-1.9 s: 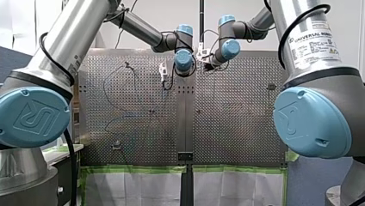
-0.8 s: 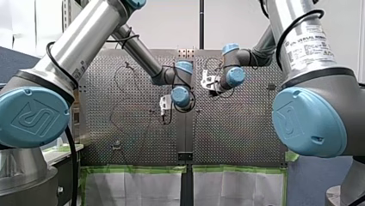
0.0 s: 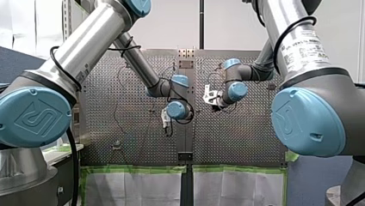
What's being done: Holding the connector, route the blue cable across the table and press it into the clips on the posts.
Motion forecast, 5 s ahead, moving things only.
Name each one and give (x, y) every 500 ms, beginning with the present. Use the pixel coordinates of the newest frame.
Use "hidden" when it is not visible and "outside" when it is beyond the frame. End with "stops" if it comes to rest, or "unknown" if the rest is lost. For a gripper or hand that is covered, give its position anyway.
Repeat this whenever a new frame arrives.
thin blue cable with connector: (150, 106) (151, 106) (152, 106) (152, 106) (153, 106) (153, 106) (155, 105) (156, 104) (158, 103) stops
robot's left gripper: (191, 113) (190, 111) (192, 112) (191, 111) (187, 108) (188, 110) (193, 107) (202, 106) (210, 108) (214, 115) (215, 108)
robot's right gripper: (214, 107) (219, 109) (220, 109) (223, 110) (225, 107) (226, 106) (232, 109) (237, 110) (237, 104) stops

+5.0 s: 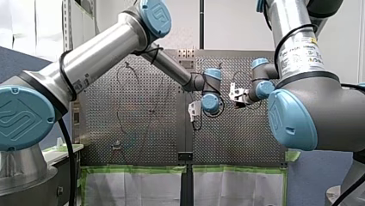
robot's left gripper: (215, 108) (215, 112) (217, 110) (218, 108) (216, 92) (214, 79) (215, 74) (214, 68) (210, 68) (208, 69) (212, 70)
robot's right gripper: (237, 104) (237, 104) (237, 104) (236, 102) (237, 85) (234, 70) (234, 66) (233, 63) (234, 62) (237, 61) (238, 61)

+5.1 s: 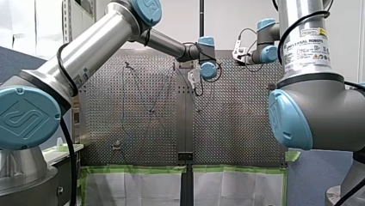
robot's left gripper: (212, 71) (212, 75) (215, 71) (213, 60) (207, 49) (203, 37) (200, 45) (199, 54) (196, 63) (193, 71) (188, 78)

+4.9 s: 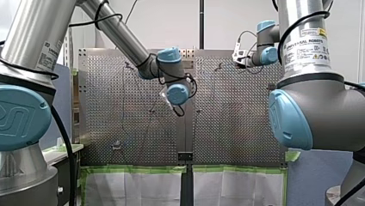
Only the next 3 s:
robot's left gripper: (189, 77) (185, 83) (179, 90) (172, 99) stops

